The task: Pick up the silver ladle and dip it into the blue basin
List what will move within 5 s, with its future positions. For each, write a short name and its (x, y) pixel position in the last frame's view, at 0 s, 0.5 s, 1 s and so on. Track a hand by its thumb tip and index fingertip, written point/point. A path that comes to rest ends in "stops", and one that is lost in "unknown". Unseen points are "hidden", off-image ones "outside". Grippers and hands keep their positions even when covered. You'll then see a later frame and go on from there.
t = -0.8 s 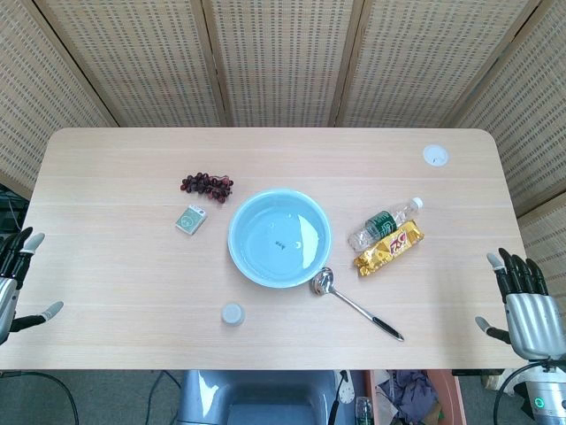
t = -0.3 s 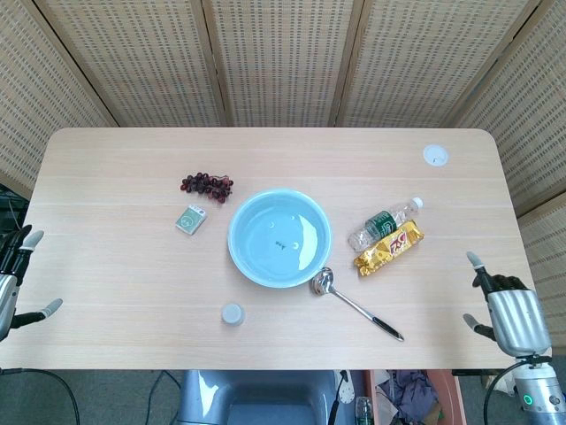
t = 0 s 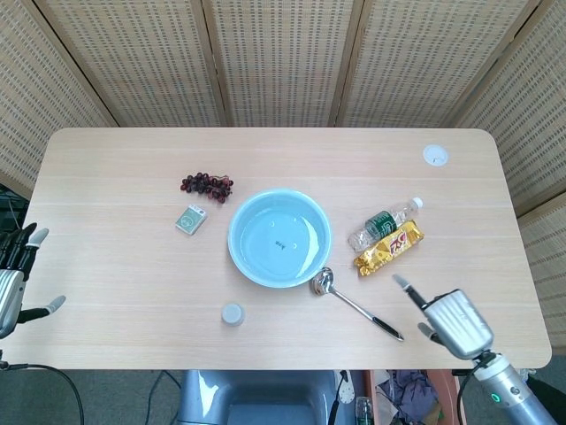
silver ladle with black handle: (355, 305) (355, 305) (355, 305) (357, 301) (362, 291) stops
right robot hand: (420, 325)/(395, 276) (386, 335)/(384, 303) (368, 338)/(379, 322) (383, 321)/(387, 315) (393, 297)/(391, 290) (398, 297)/(387, 275) (392, 299)/(386, 278) (389, 301)/(385, 281) (388, 300)/(385, 284) (387, 298)/(386, 288) (385, 294)/(385, 289)

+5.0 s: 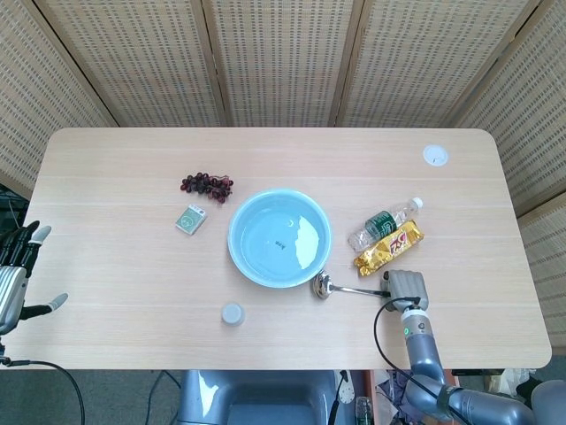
silver ladle with black handle: (362, 291) (363, 291) (376, 285) (390, 293) (376, 280) (340, 246) (321, 228) (310, 216) (307, 207) (308, 218) (311, 235)
left robot hand: (66, 295)/(50, 227) (66, 295)/(50, 227) (65, 296)/(49, 228) (66, 296)/(49, 228) (66, 293)/(50, 225) (68, 287)/(51, 219) (66, 284)/(49, 216) (64, 282)/(46, 215) stops
right robot hand: (385, 294)/(385, 289) (388, 292)/(389, 289) (402, 289)/(402, 283) (418, 291)/(418, 286) (406, 274)/(405, 268) (369, 240)/(368, 233) (343, 224)/(341, 215) (324, 214)/(321, 203) (317, 207)/(315, 197) (317, 218)/(314, 207) (322, 234)/(320, 224)

